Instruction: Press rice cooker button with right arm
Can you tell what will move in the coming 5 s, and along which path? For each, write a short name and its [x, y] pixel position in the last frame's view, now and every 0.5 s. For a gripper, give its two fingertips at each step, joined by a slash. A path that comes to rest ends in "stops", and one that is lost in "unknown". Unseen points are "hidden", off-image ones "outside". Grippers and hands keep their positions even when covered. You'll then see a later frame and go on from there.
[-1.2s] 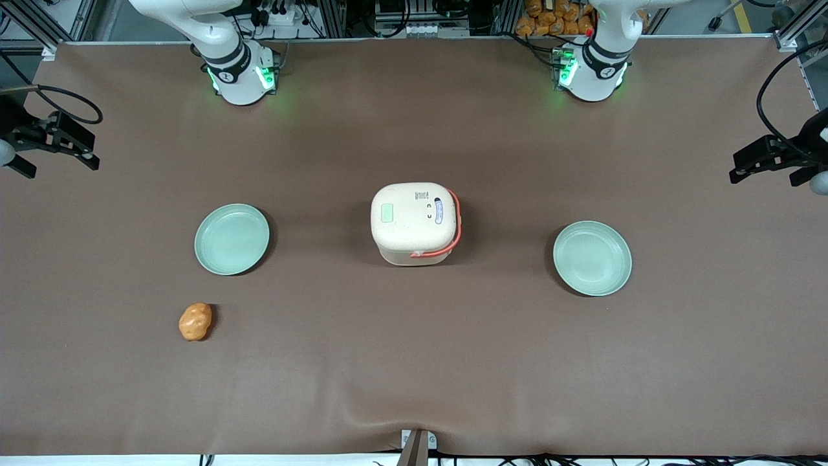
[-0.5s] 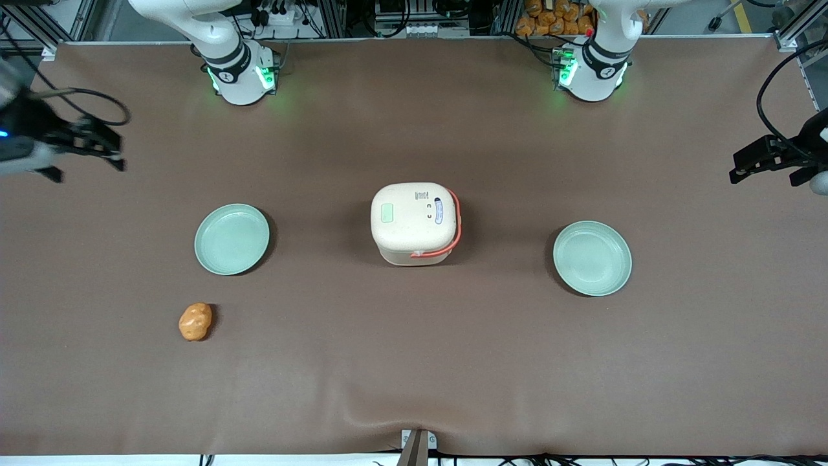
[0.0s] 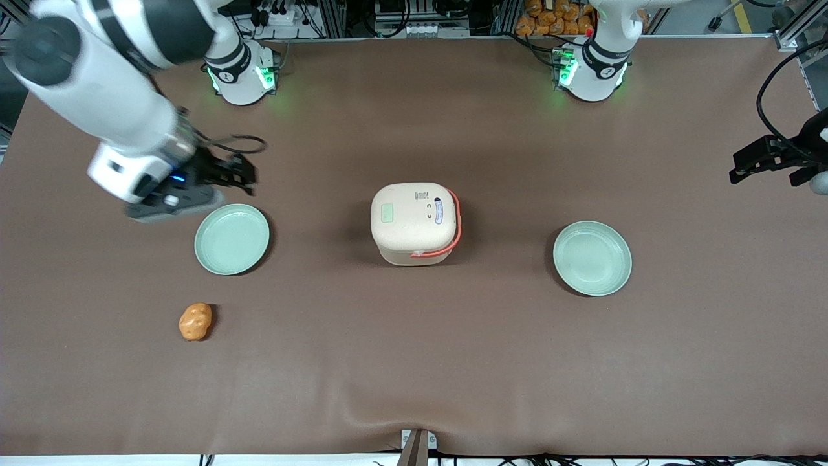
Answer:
white rice cooker lid: [414, 216] [414, 216] [414, 216] [414, 216] [414, 216] [414, 216] [414, 216] [421, 207] [431, 201] [445, 198] [450, 197]
gripper: [203, 201]/[249, 191] [313, 217]/[324, 216] [359, 217]/[359, 217] [379, 211]/[379, 211] [384, 214]/[384, 214] [388, 214]/[388, 214] [389, 215]/[389, 215] [379, 206]/[380, 206] [295, 183]/[329, 185] [127, 167]/[180, 163] [47, 168]/[101, 160]

